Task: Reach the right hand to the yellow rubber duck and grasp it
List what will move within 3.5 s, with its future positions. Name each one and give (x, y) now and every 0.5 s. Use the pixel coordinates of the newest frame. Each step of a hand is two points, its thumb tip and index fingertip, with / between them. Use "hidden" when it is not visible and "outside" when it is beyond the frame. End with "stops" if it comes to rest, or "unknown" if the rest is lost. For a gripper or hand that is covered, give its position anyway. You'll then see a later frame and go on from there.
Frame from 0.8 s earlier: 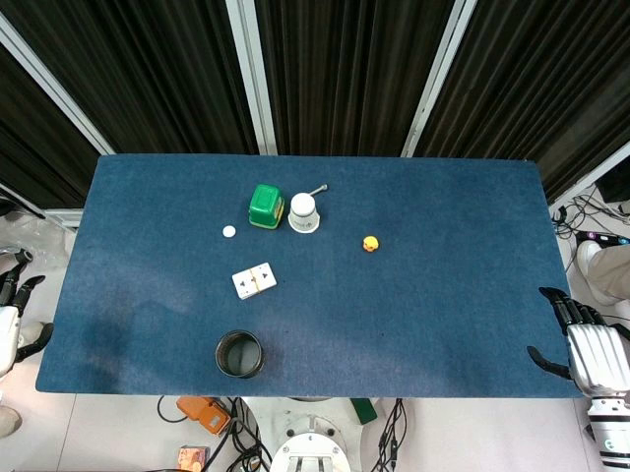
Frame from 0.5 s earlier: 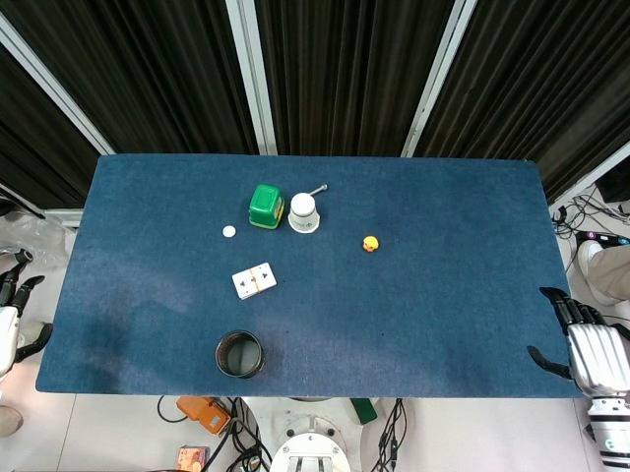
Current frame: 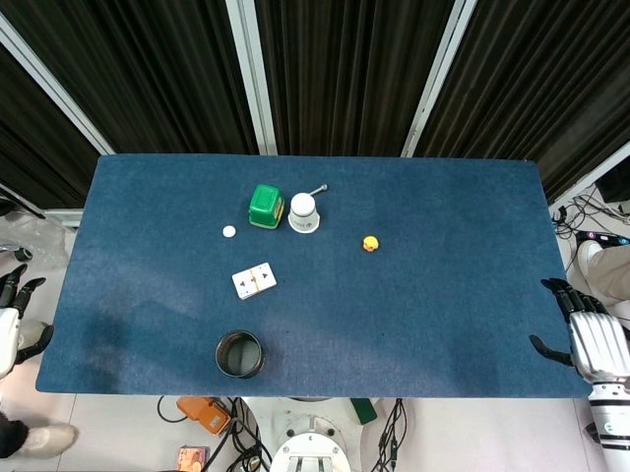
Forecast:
right robot hand: (531, 336)/(542, 280) (493, 307)/(491, 263) (446, 282)/(443, 245) (411, 263)/(408, 232) (393, 256)/(390, 230) (378, 254)/(376, 232) (369, 251)/(370, 235) (365, 242)/(366, 228)

